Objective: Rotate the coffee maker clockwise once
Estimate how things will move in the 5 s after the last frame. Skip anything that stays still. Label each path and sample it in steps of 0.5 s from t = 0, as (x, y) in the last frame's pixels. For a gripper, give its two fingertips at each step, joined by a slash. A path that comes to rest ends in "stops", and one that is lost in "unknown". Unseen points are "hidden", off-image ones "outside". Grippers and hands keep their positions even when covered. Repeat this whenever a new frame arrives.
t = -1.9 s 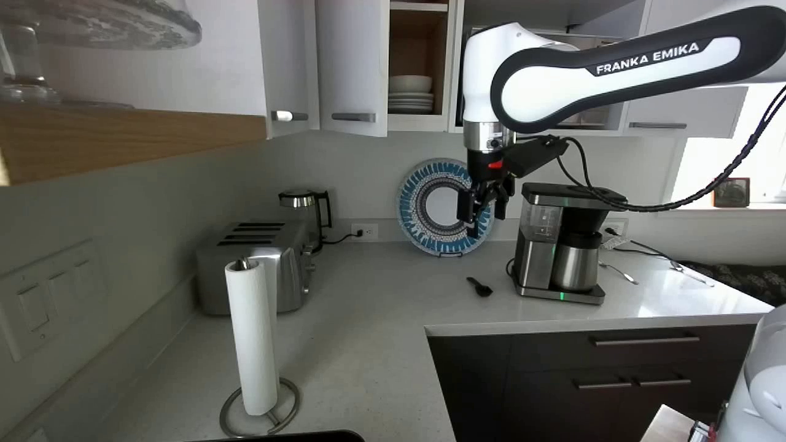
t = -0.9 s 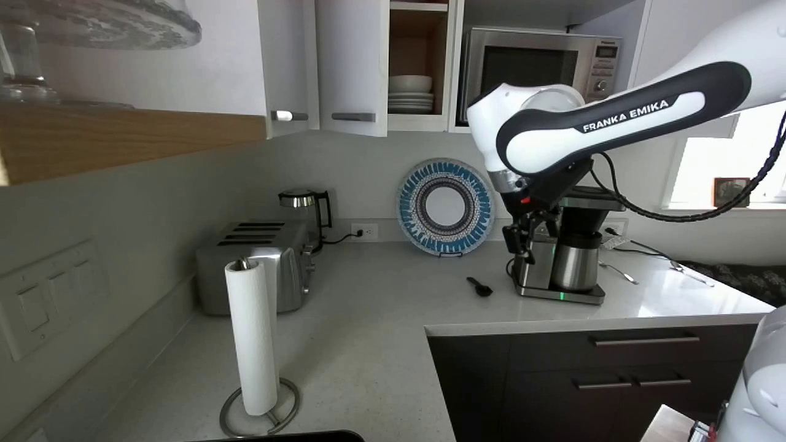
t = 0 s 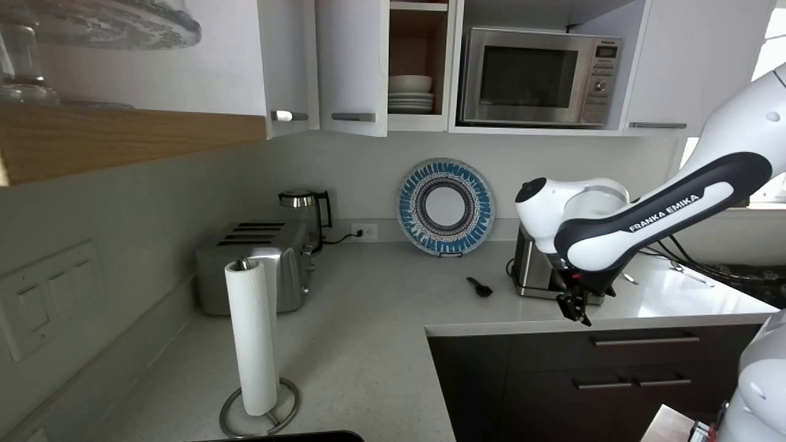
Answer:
gripper: (609, 295)/(588, 322) (605, 293)/(584, 318) (606, 293)/(585, 318) (629, 301)/(607, 322) (638, 301)/(616, 320) (643, 299)/(618, 315) (641, 294)/(615, 309) (639, 288)/(618, 299) (626, 295)/(622, 297) (615, 298)/(614, 298) (611, 297)/(611, 297)

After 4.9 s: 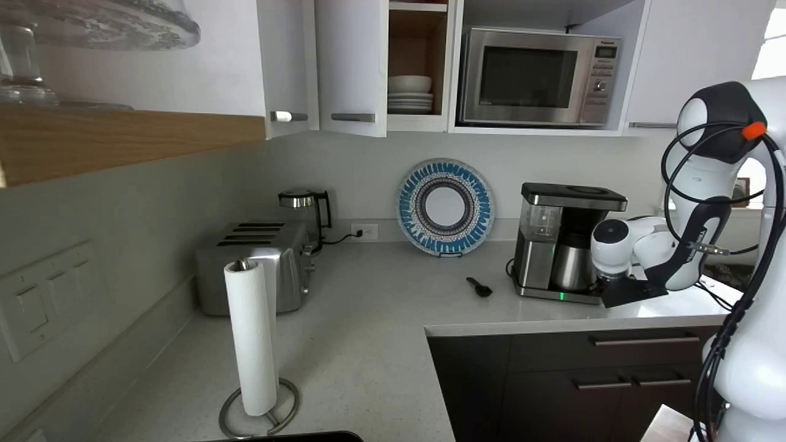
silver and black coffee maker: (564, 241) (564, 241) (563, 241) (562, 241) (560, 241) (558, 241) (555, 240) (551, 239) stops
gripper: (611, 296)/(611, 296) (608, 298)/(607, 298) (607, 299)/(607, 299) (605, 299)/(605, 299) (603, 300)/(603, 300) (600, 300)/(600, 300) (596, 300)/(596, 300) (592, 299)/(592, 299) stops

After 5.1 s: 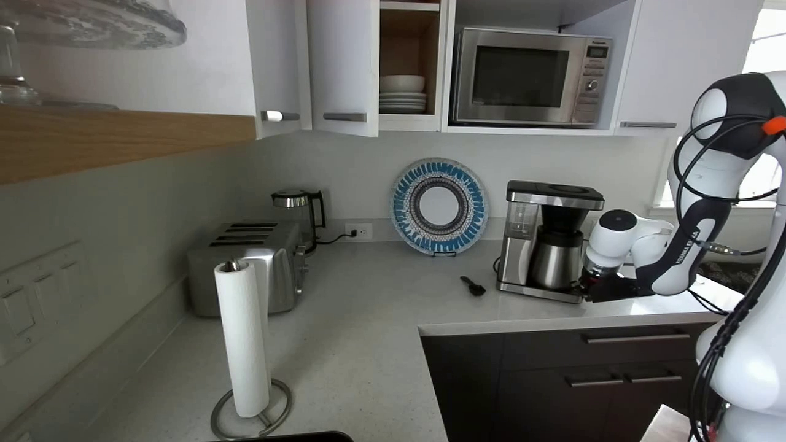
silver and black coffee maker: (547, 239) (545, 239) (543, 238) (541, 238) (539, 238) (536, 238) (532, 238) (528, 237) stops
gripper: (587, 298)/(586, 299) (584, 298)/(584, 298) (582, 298)/(582, 298) (580, 298)/(580, 298) (577, 297)/(577, 297) (574, 297)/(574, 297) (569, 297)/(569, 297) (564, 296)/(564, 297) stops

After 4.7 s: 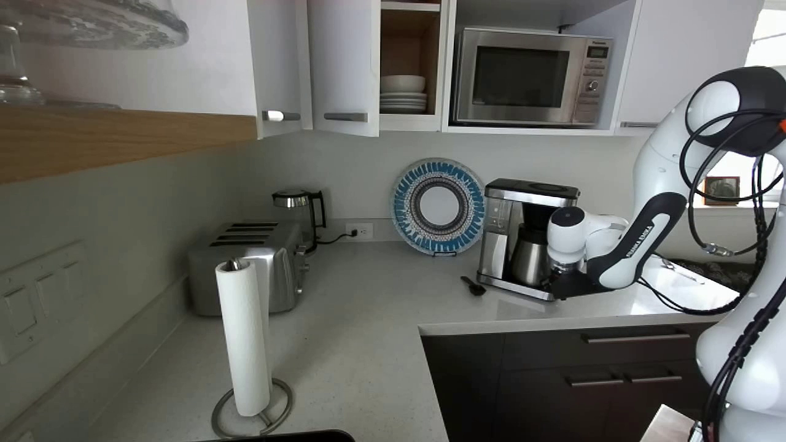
gripper: (562, 297)/(562, 297) (562, 297)/(562, 297) (561, 297)/(561, 297) (560, 297)/(560, 297) (558, 297)/(558, 297) (556, 297)/(555, 297) (552, 297)/(551, 297) (548, 296)/(548, 296) (545, 295)/(545, 295) stops

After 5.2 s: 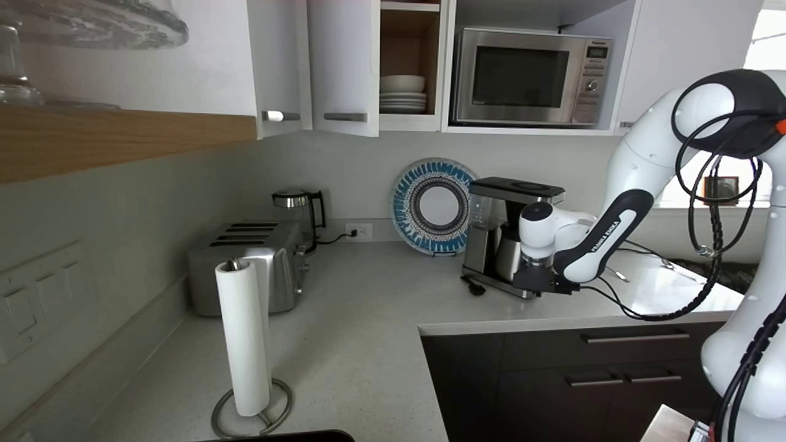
gripper: (538, 294)/(538, 294) (535, 293)/(535, 293) (532, 292)/(532, 292) (529, 291)/(529, 291) (528, 290)/(528, 290) (528, 290)/(527, 290) (528, 287)/(528, 287) (531, 268)/(531, 268) (542, 277)/(542, 277) (556, 278)/(554, 279) (563, 263)/(544, 269)

